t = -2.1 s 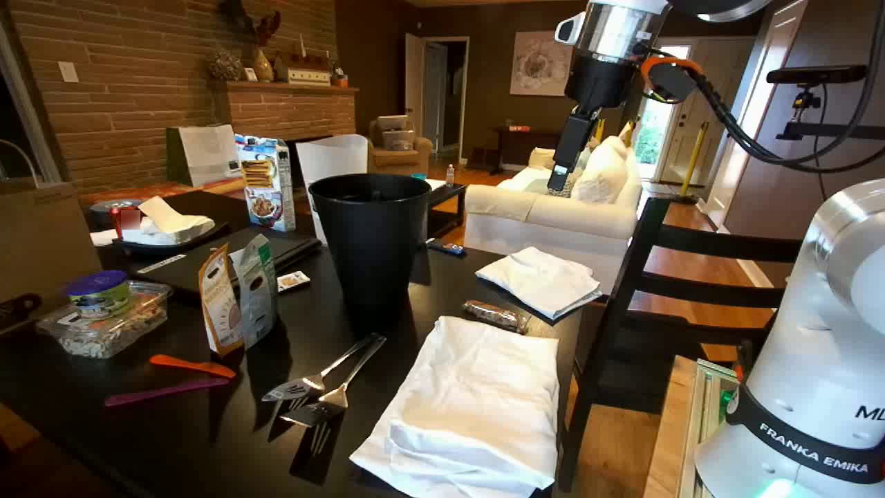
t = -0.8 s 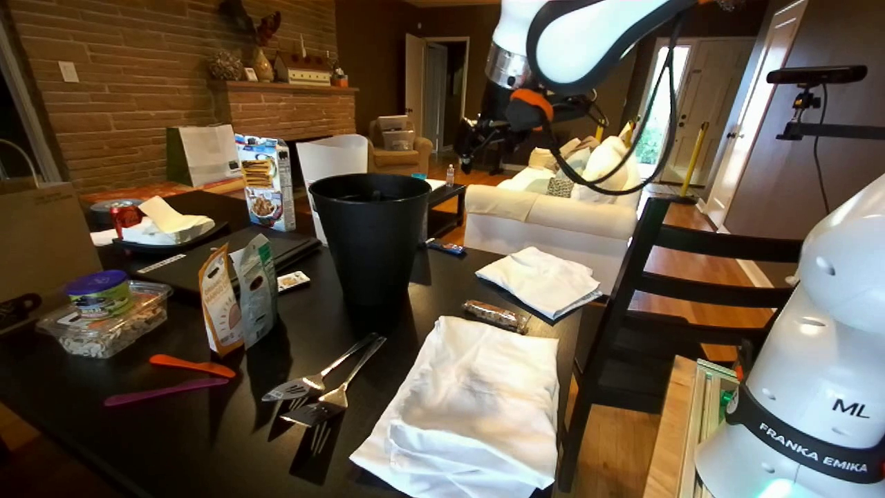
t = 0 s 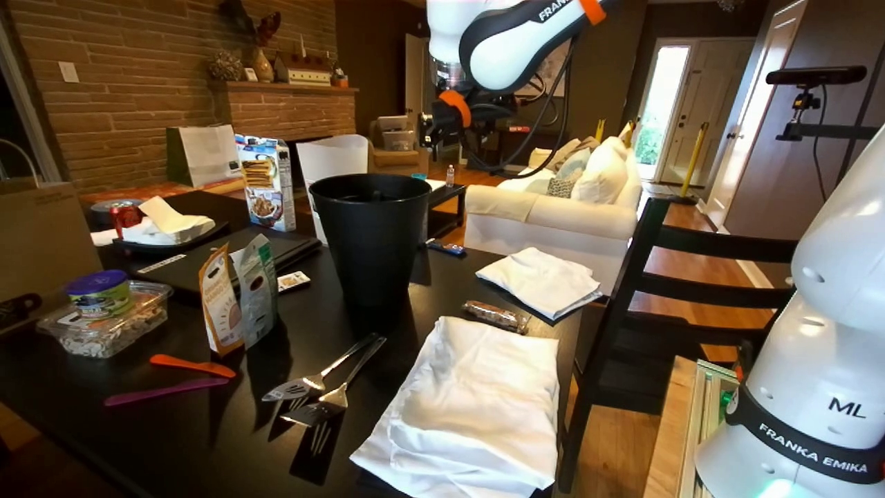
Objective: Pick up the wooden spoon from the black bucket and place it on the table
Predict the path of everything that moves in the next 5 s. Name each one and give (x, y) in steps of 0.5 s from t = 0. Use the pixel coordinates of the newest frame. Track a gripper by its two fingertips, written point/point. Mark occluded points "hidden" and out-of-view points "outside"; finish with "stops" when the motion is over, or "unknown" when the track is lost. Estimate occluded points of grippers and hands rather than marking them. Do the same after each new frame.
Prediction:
gripper: (475, 149)/(435, 157) (478, 153)/(438, 160) (452, 166)/(414, 170) (416, 180)/(379, 181) (411, 184)/(374, 185) (410, 186)/(375, 187) (397, 196)/(363, 198) (387, 198)/(354, 200) (384, 195)/(351, 198) (392, 190)/(359, 193) (391, 192)/(359, 195)

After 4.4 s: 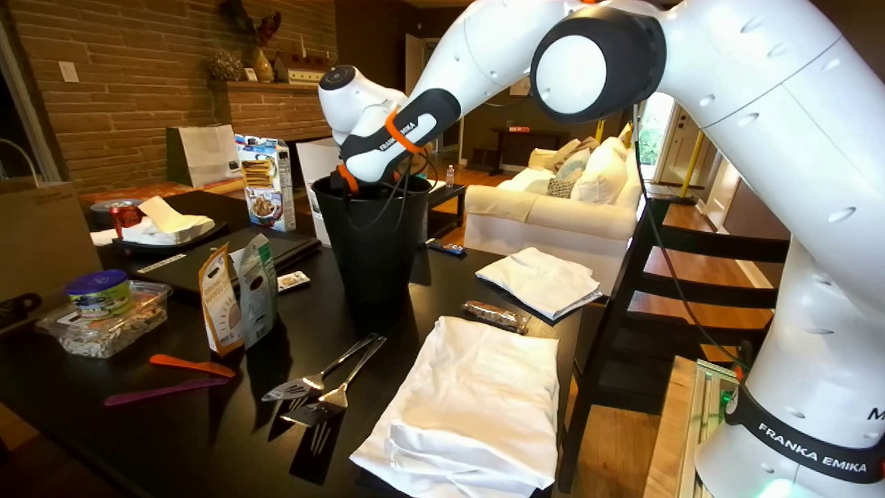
gripper: (391, 190)/(358, 193) (392, 192)/(359, 195) (393, 190)/(361, 192) (401, 187)/(369, 189) (404, 187)/(374, 187) (402, 189)/(378, 189) (395, 191)/(387, 191) (394, 190)/(389, 190) (404, 192)/(382, 192) stops

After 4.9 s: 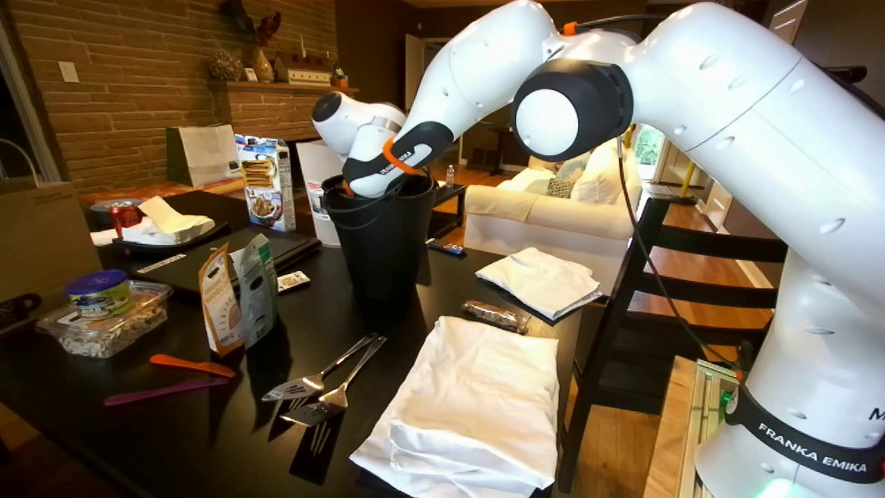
wooden spoon: hidden hidden hidden hidden hidden (369, 225) (368, 206) (371, 193) (374, 182) (379, 168) (387, 161)
gripper: (408, 195)/(379, 195) (407, 197)/(380, 196) (400, 199)/(388, 199) (398, 199)/(390, 199) (394, 194)/(386, 193) (390, 182)/(381, 181) (388, 163)/(379, 161) (396, 147)/(388, 145) (408, 133)/(400, 131) (419, 124)/(411, 122) (432, 123)/(425, 121)

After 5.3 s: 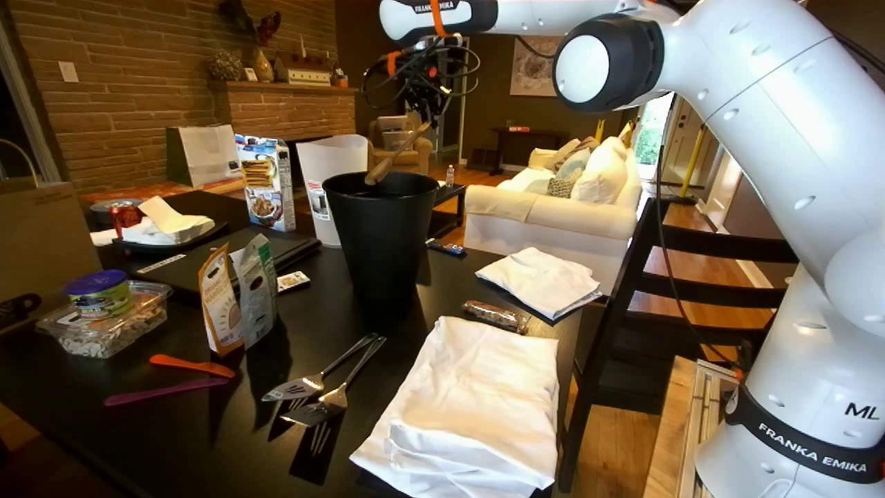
wooden spoon: (391, 158) (395, 156) (399, 152) (403, 148) (426, 131) (436, 145) (447, 185) (453, 214) (458, 229) (462, 256) (464, 281)
gripper: (436, 125)/(428, 124) (436, 128)/(427, 127) (439, 130)/(429, 129) (433, 123)/(423, 122) (441, 123)/(431, 122) (456, 135)/(446, 135) (461, 171)/(450, 172) (470, 192)/(459, 193) (478, 203)/(468, 203) (482, 222)/(473, 221) (488, 242)/(479, 241)

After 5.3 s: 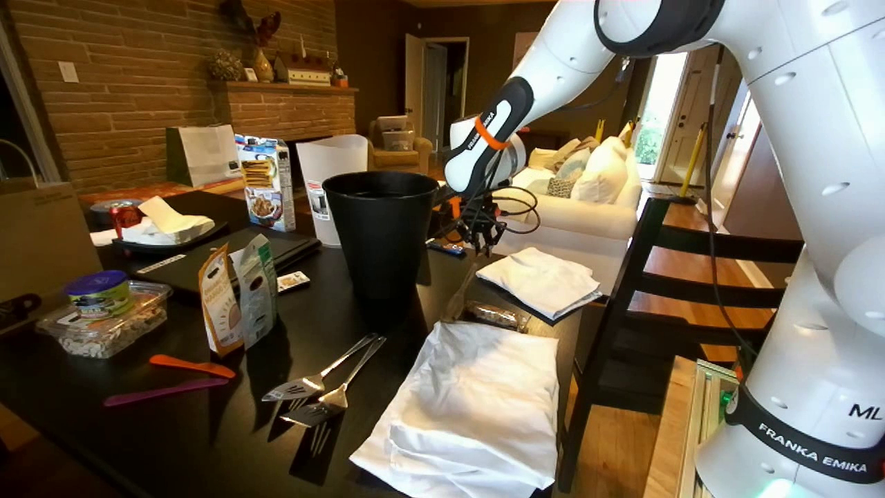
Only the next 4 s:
gripper: (489, 254)/(481, 253) (485, 257)/(477, 256) (484, 261)/(477, 260) (485, 264)/(478, 262) (486, 265)/(479, 264) (491, 267)/(477, 265) (495, 256)/(467, 253) (497, 235)/(467, 236) (493, 209)/(459, 212)

